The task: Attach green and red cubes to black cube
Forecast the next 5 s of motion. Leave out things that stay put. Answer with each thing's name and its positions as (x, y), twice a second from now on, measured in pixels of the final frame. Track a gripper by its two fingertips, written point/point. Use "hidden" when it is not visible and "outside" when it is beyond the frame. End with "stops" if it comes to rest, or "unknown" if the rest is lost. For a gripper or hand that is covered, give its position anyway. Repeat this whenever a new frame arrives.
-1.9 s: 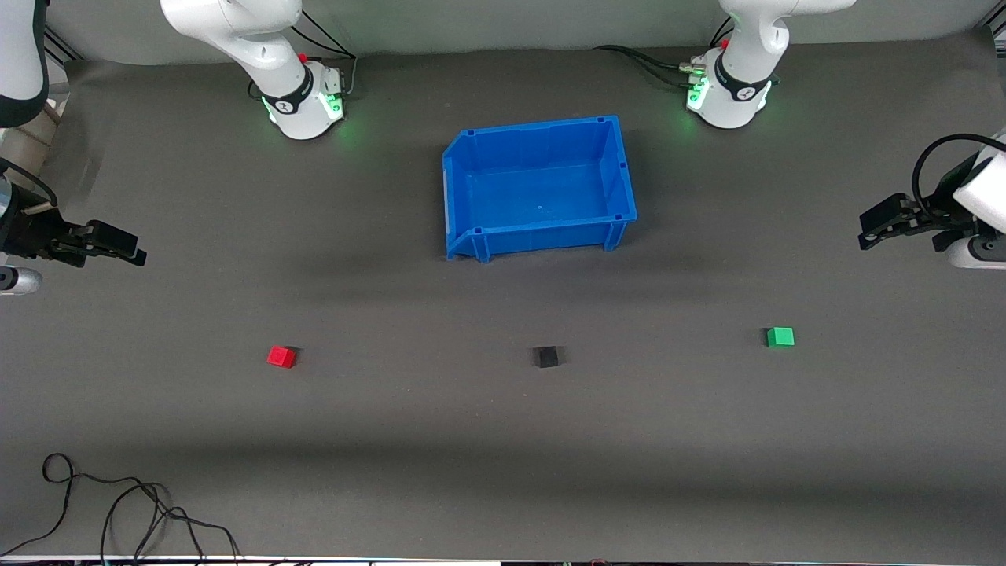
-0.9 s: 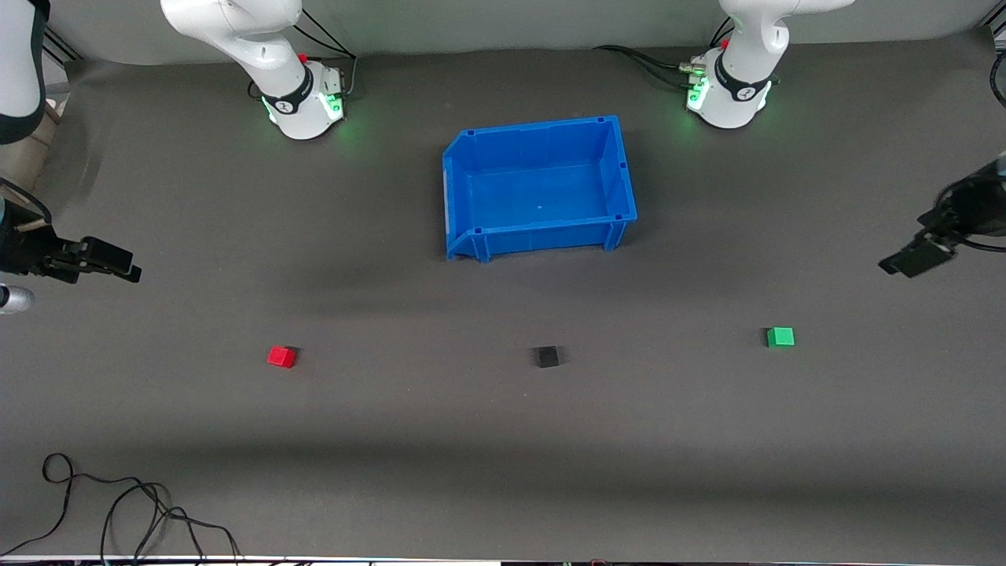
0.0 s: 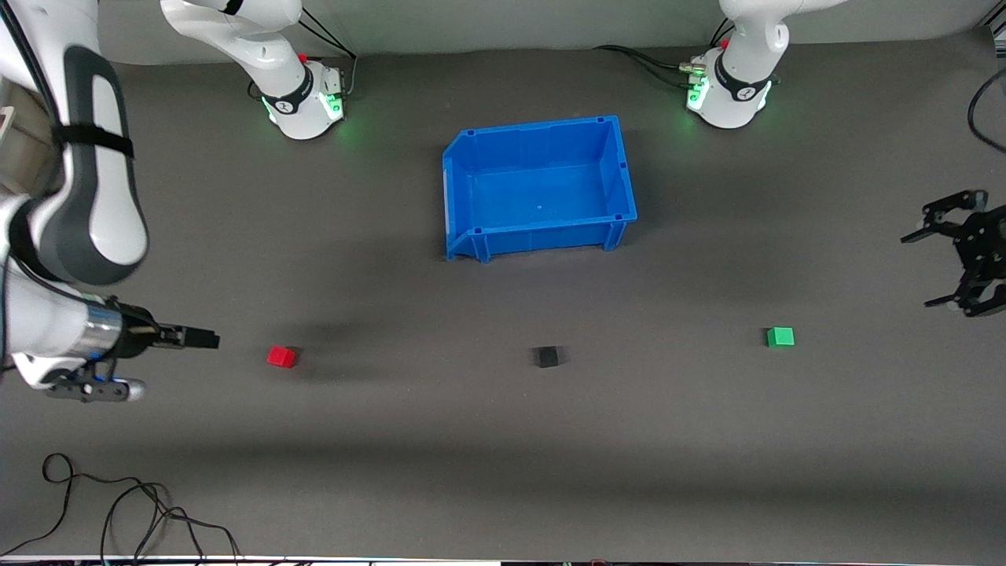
red cube: (281, 357) (281, 357) (281, 357) (281, 357) (281, 357) (281, 357) (281, 357) (280, 357) (283, 359) (317, 367) (376, 376)
green cube: (780, 336) (780, 336) (780, 336) (780, 336) (780, 336) (780, 336) (783, 340) (778, 357) (722, 366) (646, 375) (600, 371)
robot's left gripper: (927, 303)/(905, 244) (874, 329)/(864, 277) (824, 347)/(817, 301) (803, 361)/(794, 319) (794, 357)/(785, 317) (786, 352)/(780, 321) (787, 349)/(783, 332) (794, 371)/(789, 351) (726, 379)/(724, 359) (643, 386)/(642, 367) (603, 388)/(599, 370)
robot's right gripper: (170, 340)/(217, 343) (213, 366)/(254, 370) (255, 372)/(293, 376) (257, 369)/(294, 374) (263, 365)/(295, 369) (265, 365)/(292, 369) (268, 365)/(290, 368) (271, 366)/(287, 368) (270, 367)/(284, 373) (304, 367)/(312, 382) (373, 372)/(375, 391)

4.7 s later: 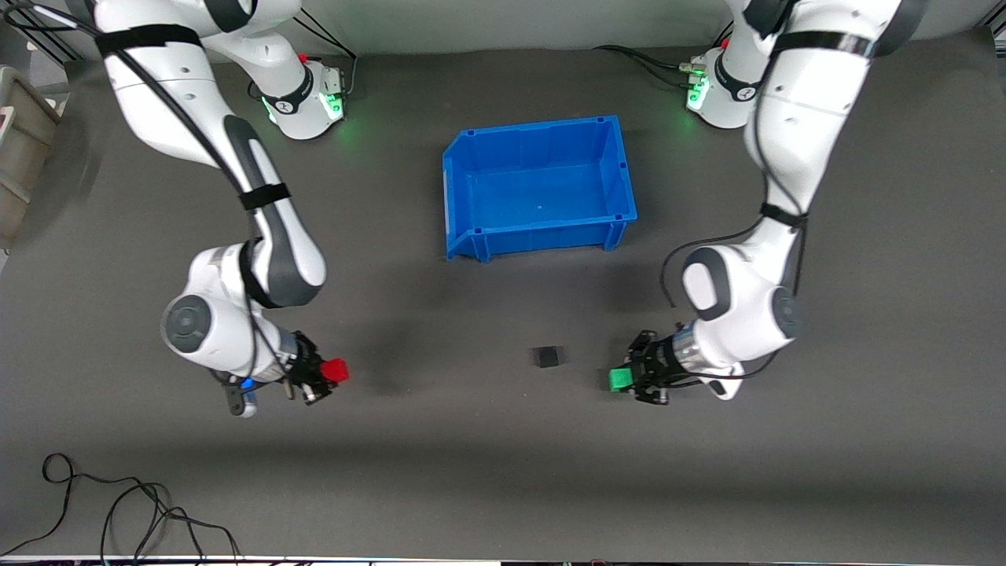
red cube: (333, 371) (396, 378) (446, 378) (477, 376) (495, 370) (511, 363) stops
green cube: (621, 379) (589, 367) (576, 356) (566, 352) (558, 353) (550, 354) (549, 354) (548, 355) (547, 355) (545, 358) (542, 363)
black cube: (547, 357) (547, 357) (547, 357) (544, 354) (538, 355) (531, 357) stops
robot's left gripper: (623, 390)/(621, 372) (590, 381)/(588, 363) (576, 365)/(573, 348) (567, 363)/(565, 345) (557, 363)/(554, 346) (552, 364)/(549, 347) (552, 365)/(549, 347) (554, 367)/(551, 350) (549, 365)/(545, 348) (549, 370)/(544, 344) (564, 385)/(556, 344)
robot's right gripper: (326, 369)/(332, 385) (391, 373)/(392, 391) (445, 372)/(443, 391) (471, 369)/(469, 387) (497, 365)/(493, 383) (506, 356)/(504, 373) stops

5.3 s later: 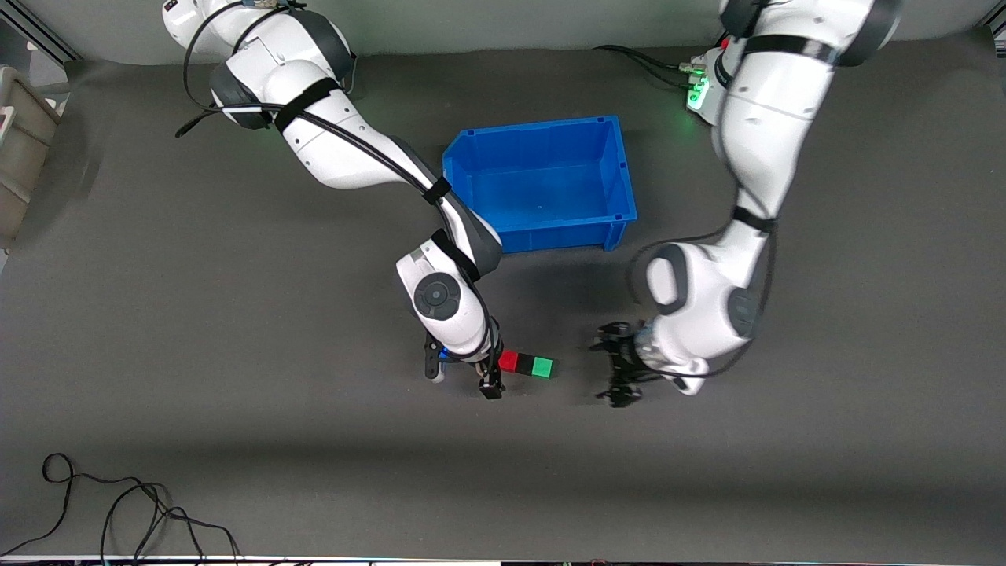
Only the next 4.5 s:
robot's left gripper: (597, 396)/(591, 352) (732, 380)/(738, 334) (825, 331)/(853, 294) (858, 290)/(912, 278) (861, 270)/(924, 267) (863, 257)/(929, 257) (860, 254)/(927, 258) (864, 252)/(932, 255) (867, 250)/(935, 253) (870, 247)/(939, 250)
robot's right gripper: (499, 349)/(500, 388) (463, 349)/(469, 395) (320, 318)/(338, 369) (160, 272)/(197, 307) (66, 278)/(123, 289) (62, 293)/(121, 298) (77, 287)/(136, 289) (82, 279)/(142, 277) (80, 266)/(140, 264) (85, 269)/(144, 267)

